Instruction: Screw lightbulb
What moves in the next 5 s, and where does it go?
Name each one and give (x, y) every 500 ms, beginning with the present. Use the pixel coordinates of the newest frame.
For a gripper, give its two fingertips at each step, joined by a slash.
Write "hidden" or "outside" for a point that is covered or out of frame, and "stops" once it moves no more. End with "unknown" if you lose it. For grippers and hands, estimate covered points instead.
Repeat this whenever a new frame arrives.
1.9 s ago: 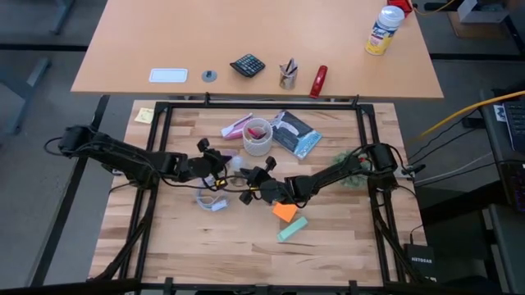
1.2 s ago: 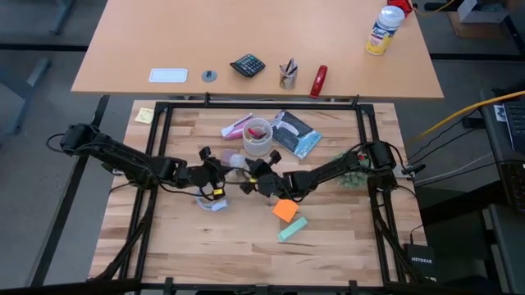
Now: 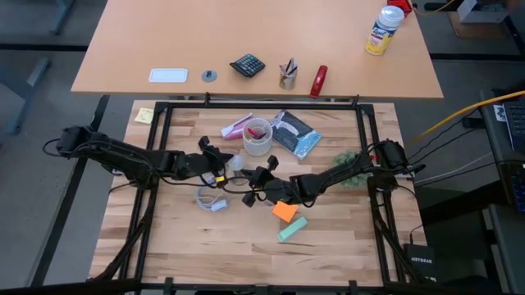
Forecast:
robot's left gripper: (233, 155)/(233, 155) (234, 158)/(234, 159) (235, 169)/(235, 169) (233, 165)/(233, 165) (229, 149)/(229, 149) (234, 155)/(234, 155) (233, 165)/(233, 165) (233, 167)/(233, 167) (230, 162)/(230, 162) (229, 155)/(229, 155) (228, 146)/(228, 146)
robot's right gripper: (242, 170)/(242, 169) (243, 169)/(243, 168) (248, 158)/(248, 158) (247, 158)/(247, 158) (242, 173)/(242, 173) (244, 165)/(244, 165) (248, 157)/(248, 157) (248, 157)/(248, 157) (247, 158)/(247, 157) (246, 165)/(246, 165) (243, 177)/(243, 177)

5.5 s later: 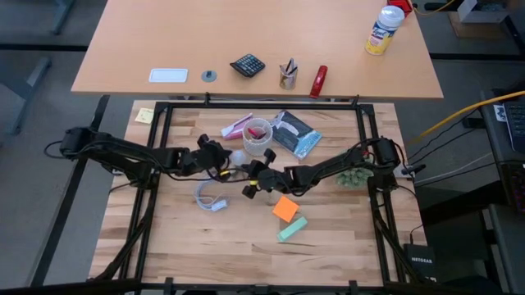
robot's left gripper: (232, 152)/(232, 152) (233, 159)/(233, 159) (234, 165)/(234, 165) (232, 164)/(232, 164) (227, 156)/(227, 156) (220, 163)/(222, 168) (228, 162)/(233, 168) (224, 161)/(228, 167) (224, 160)/(228, 165) (231, 163)/(235, 169) (231, 166)/(234, 172)
robot's right gripper: (242, 165)/(243, 165) (248, 160)/(248, 159) (248, 155)/(248, 155) (249, 156)/(249, 155) (246, 173)/(246, 173) (245, 176)/(246, 176) stops

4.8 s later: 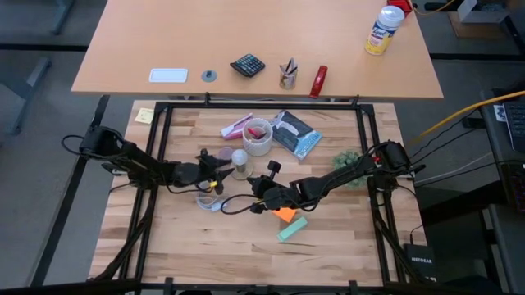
white light bulb: (240, 158) (240, 158) (240, 158) (245, 158) (255, 159) (256, 160) (252, 161) (248, 163) (251, 161) stops
lamp socket with round base: (241, 170) (241, 170) (242, 170) (247, 170) (255, 171) stops
robot's left gripper: (232, 163)/(235, 169) (231, 166)/(234, 172) (235, 160)/(238, 167) (242, 162)/(244, 169) (251, 162)/(254, 169) (252, 162)/(255, 169) (252, 162)/(255, 169) (252, 161)/(255, 169) (252, 160)/(255, 167) stops
robot's right gripper: (248, 178)/(248, 177) (248, 178)/(248, 178) (248, 178)/(248, 178) (248, 178)/(248, 178) (248, 178)/(248, 178) (260, 174)/(260, 174) (268, 163)/(268, 162) (258, 162)/(258, 162) stops

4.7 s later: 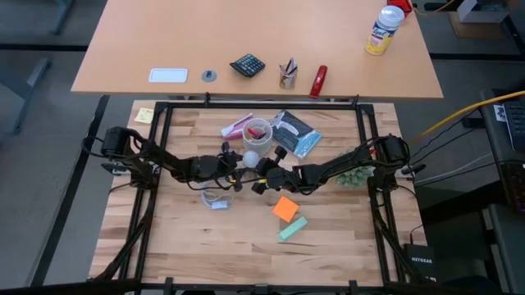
white light bulb: (251, 160) (249, 157) (243, 155) (238, 160) (237, 164) stops
robot's left gripper: (253, 158)/(255, 166) (251, 156)/(253, 161) (241, 155)/(244, 160) (234, 166)/(237, 170) (232, 165)/(237, 172) (232, 162)/(237, 170) (206, 150)/(208, 158) (193, 142)/(196, 154) (201, 155)/(202, 167) stops
robot's right gripper: (254, 160)/(254, 160) (255, 159)/(255, 159) (264, 160)/(264, 160) (264, 161)/(264, 161) (263, 163)/(263, 163) (264, 157)/(264, 157) (282, 144)/(282, 144) (293, 142)/(293, 142) (306, 154)/(306, 154) (313, 163)/(313, 163) (313, 170)/(313, 170)

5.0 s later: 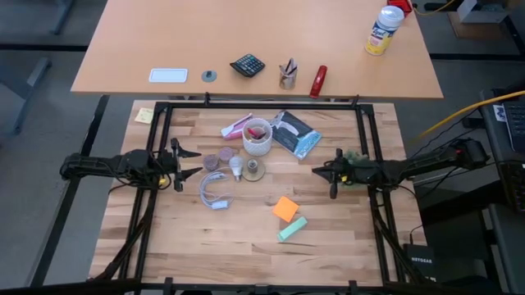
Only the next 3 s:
robot's right gripper: (313, 170)/(313, 170) (314, 171)/(314, 171) (323, 163)/(323, 162) (327, 152)/(327, 152) stops

